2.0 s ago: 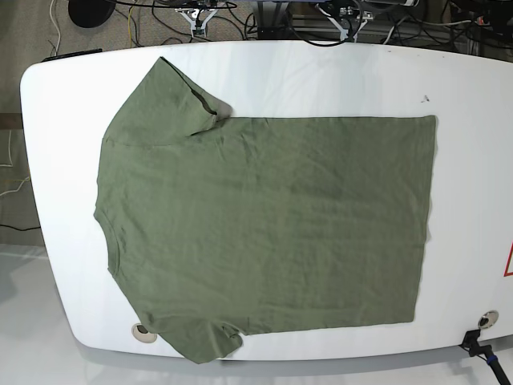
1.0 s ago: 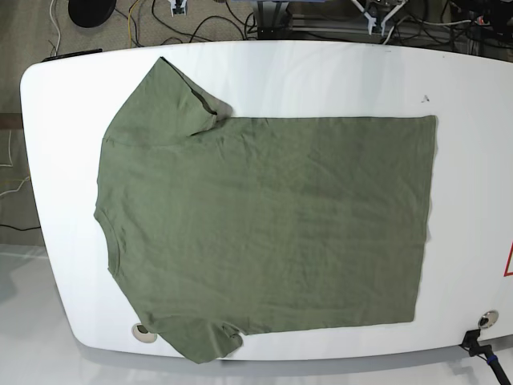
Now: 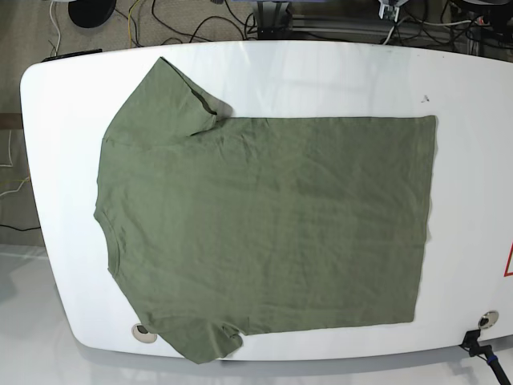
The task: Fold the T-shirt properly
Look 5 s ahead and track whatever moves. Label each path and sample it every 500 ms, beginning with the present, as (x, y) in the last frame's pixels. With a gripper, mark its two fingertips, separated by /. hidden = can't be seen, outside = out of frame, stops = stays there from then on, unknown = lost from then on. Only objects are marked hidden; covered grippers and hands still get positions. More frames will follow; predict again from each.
robot's left gripper: (381, 7)/(381, 7) (383, 20)/(383, 20) (404, 39)/(399, 38) (406, 54)/(396, 52) (406, 58)/(396, 56) (406, 61)/(396, 58) (406, 62)/(396, 59) (405, 63)/(395, 60) (405, 62)/(395, 59) (405, 67)/(395, 64) (405, 67)/(395, 65)
robot's right gripper: outside (133, 5)/(133, 5) (100, 41)/(99, 41) (103, 71)/(87, 72) (120, 86)/(109, 87) (138, 95)/(126, 97) (144, 116)/(132, 117) (141, 110)/(128, 110) (160, 106)/(147, 106) (168, 95)/(155, 95) (151, 93)/(139, 91)

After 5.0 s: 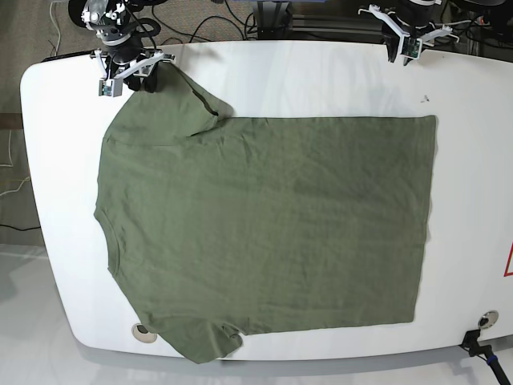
robot's left gripper: (405, 67)/(395, 65) (405, 72)/(394, 69) (434, 83)/(422, 82) (454, 96)/(446, 100) (469, 101)/(465, 107) (458, 117)/(453, 122) (445, 135)/(439, 140) (437, 134)/(437, 134) (438, 130)/(438, 130) (441, 140)/(441, 140) (441, 138)/(441, 138)
robot's right gripper: (151, 93)/(139, 91) (153, 92)/(152, 92) (156, 93)/(156, 93) (157, 94)/(157, 94) (158, 96)/(157, 96) (159, 94)/(159, 94) (159, 94)/(158, 94) (159, 94)/(159, 94) (156, 91)/(156, 91) (136, 93)/(136, 93) (130, 89)/(129, 89)

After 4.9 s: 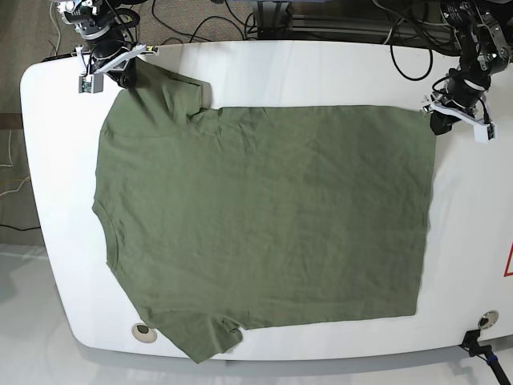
olive green T-shirt: (254, 210) (251, 198) (248, 195) (248, 201) (250, 206) stops
robot's left gripper: (441, 136)/(441, 136) (438, 121)/(438, 121) (438, 120)/(438, 120) (455, 167)/(455, 167) (461, 189)/(461, 189) (460, 184)/(460, 184) (461, 178)/(441, 182) (437, 165)/(417, 167) (431, 142)/(411, 144) (424, 144)/(404, 146) (417, 150)/(397, 152)
robot's right gripper: (132, 88)/(131, 88) (125, 77)/(124, 77) (119, 77)/(118, 77) (115, 129)/(115, 129) (136, 176)/(136, 176) (137, 169)/(137, 169) stops

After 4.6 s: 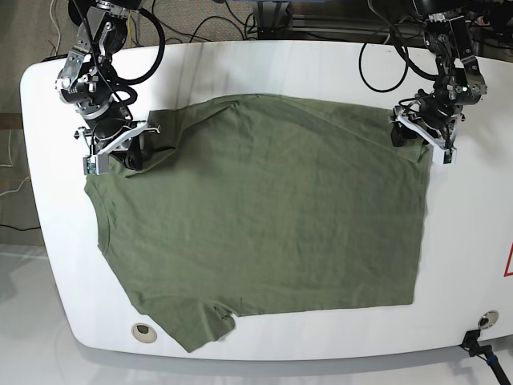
olive green T-shirt: (252, 208) (252, 208) (252, 208) (252, 208) (253, 204) (256, 211) (258, 228) (259, 238) (257, 245) (262, 251) (264, 253)
robot's left gripper: (418, 145)/(398, 146) (417, 151)/(397, 153) (409, 157)/(408, 157) (409, 156)/(408, 156) (411, 150)/(410, 150) (414, 172)/(413, 172) (431, 200)/(430, 201) (420, 200)/(420, 201) (426, 230)/(425, 230) (452, 239)/(451, 239) (451, 239)/(451, 239)
robot's right gripper: (138, 169)/(137, 169) (138, 169)/(137, 169) (138, 169)/(137, 169) (138, 168)/(137, 168) (138, 140)/(138, 140) (136, 166)/(136, 166) (132, 200)/(131, 200) (123, 227)/(122, 227) (118, 247)/(117, 247) (128, 255)/(127, 255) (130, 251)/(130, 251)

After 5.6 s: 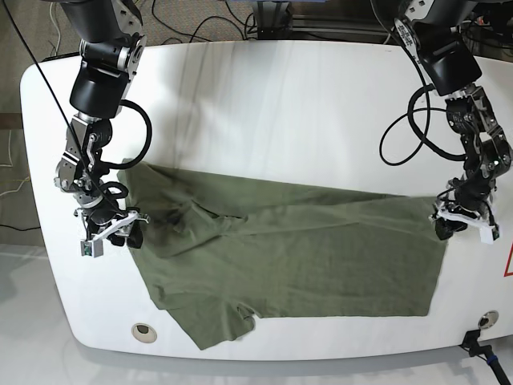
olive green T-shirt: (265, 252) (266, 251) (266, 251) (266, 251) (266, 251) (266, 251) (266, 251) (266, 251) (266, 247) (274, 223) (280, 179)
robot's left gripper: (454, 236)/(448, 239) (476, 218)/(451, 230) (475, 212)/(447, 219) (473, 209)/(444, 215) (471, 196)/(445, 203) (472, 204)/(448, 214) (464, 210)/(442, 221) (454, 212)/(432, 223) (438, 216)/(438, 216) (444, 175)/(443, 176) (434, 120)/(434, 120)
robot's right gripper: (136, 248)/(126, 246) (139, 214)/(119, 213) (138, 190)/(117, 191) (138, 176)/(119, 175) (133, 174)/(132, 174) (133, 174)/(132, 174) (133, 174)/(132, 174) (133, 171)/(132, 171) (133, 171)/(132, 171) (135, 146)/(133, 146) (139, 100)/(138, 100)

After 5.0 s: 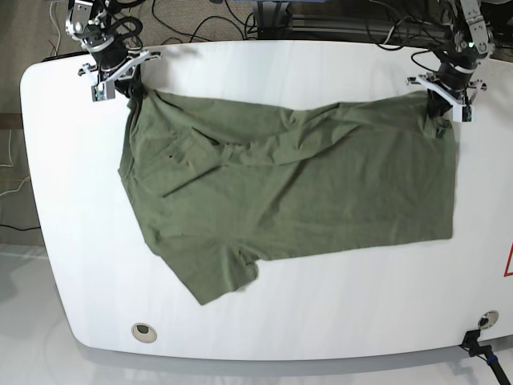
olive green T-shirt: (280, 179) (282, 153) stops
robot's left gripper: (434, 120)/(434, 120) (448, 94)/(447, 94) (452, 94)/(443, 94) (484, 115)/(445, 110) (469, 103)/(432, 96) (456, 98)/(420, 91) (448, 85)/(411, 77) (425, 79)/(420, 77) (449, 104)/(449, 104) (462, 156)/(461, 156) (458, 161)/(458, 161)
robot's right gripper: (139, 100)/(138, 100) (121, 82)/(119, 82) (121, 82)/(119, 82) (121, 86)/(120, 86) (121, 86)/(119, 86) (121, 86)/(119, 86) (122, 89)/(120, 89) stops

